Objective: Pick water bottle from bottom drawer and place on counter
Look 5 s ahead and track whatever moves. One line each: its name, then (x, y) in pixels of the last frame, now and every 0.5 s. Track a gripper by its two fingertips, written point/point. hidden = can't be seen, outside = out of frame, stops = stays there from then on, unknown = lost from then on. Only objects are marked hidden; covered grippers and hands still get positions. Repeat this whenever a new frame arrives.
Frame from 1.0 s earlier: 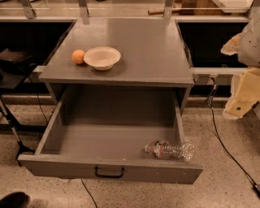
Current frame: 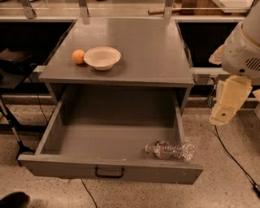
clear plastic water bottle: (170, 150) (170, 150) (170, 150) (170, 150) (170, 150) (170, 150) (170, 150) (170, 150) (170, 150) (169, 147) (169, 138)
robot gripper: (217, 123)/(210, 61) (191, 136)/(193, 77) (175, 145)/(183, 93) (165, 152)/(177, 106) (162, 157)/(175, 114) (164, 159)/(175, 119) (166, 162)/(176, 124) (167, 166)/(178, 129) (169, 169)/(179, 132) (172, 164)/(181, 135) (180, 150)/(185, 137)

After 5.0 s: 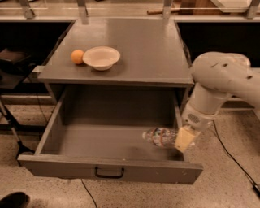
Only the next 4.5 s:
clear plastic water bottle: (169, 138) (174, 121) (178, 101) (165, 90) (152, 78) (144, 68) (144, 61) (152, 55) (157, 51) (158, 50)
robot gripper: (180, 150)/(185, 137) (185, 133)/(191, 121) (190, 114)/(197, 104) (175, 103)/(182, 94) (159, 92)/(168, 84) (148, 82)/(158, 75) (146, 74)/(157, 69) (153, 66)/(164, 63) (157, 61)/(167, 59) (158, 60)/(168, 58)

